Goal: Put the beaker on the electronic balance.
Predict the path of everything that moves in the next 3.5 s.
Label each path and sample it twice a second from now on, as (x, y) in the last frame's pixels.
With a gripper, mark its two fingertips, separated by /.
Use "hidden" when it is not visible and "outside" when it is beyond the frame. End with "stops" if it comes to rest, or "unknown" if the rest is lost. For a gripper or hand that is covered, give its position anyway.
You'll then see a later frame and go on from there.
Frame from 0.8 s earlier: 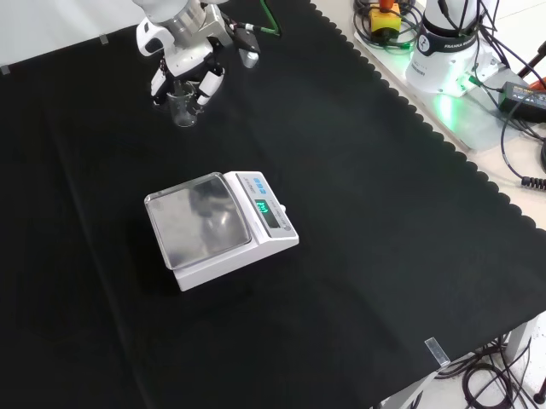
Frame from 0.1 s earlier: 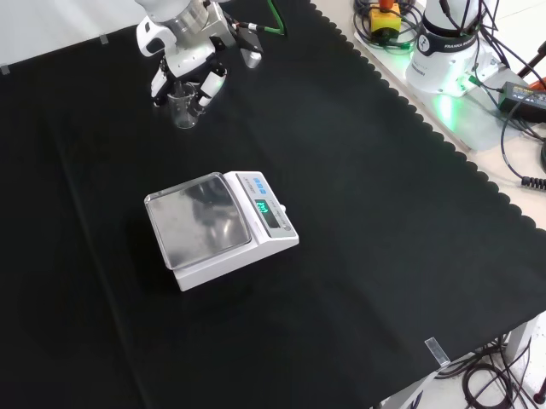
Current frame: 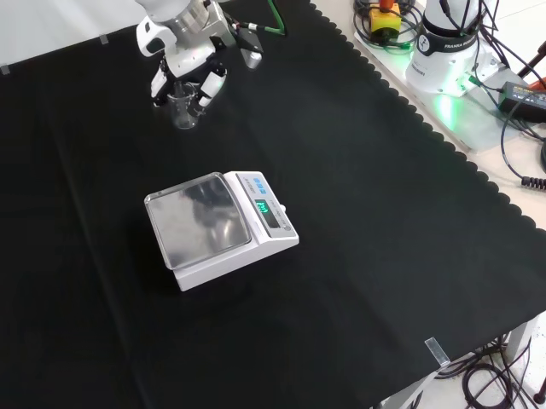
clear glass beaker: (183, 107) (181, 118) (181, 144) (186, 172) (196, 195) (201, 201) stops
robot gripper: (161, 106)/(195, 112) (159, 118)/(195, 123) (159, 146)/(195, 149) (163, 178)/(199, 176) (174, 205)/(208, 199) (178, 212)/(218, 205) (175, 209)/(228, 200) (172, 207)/(235, 197)

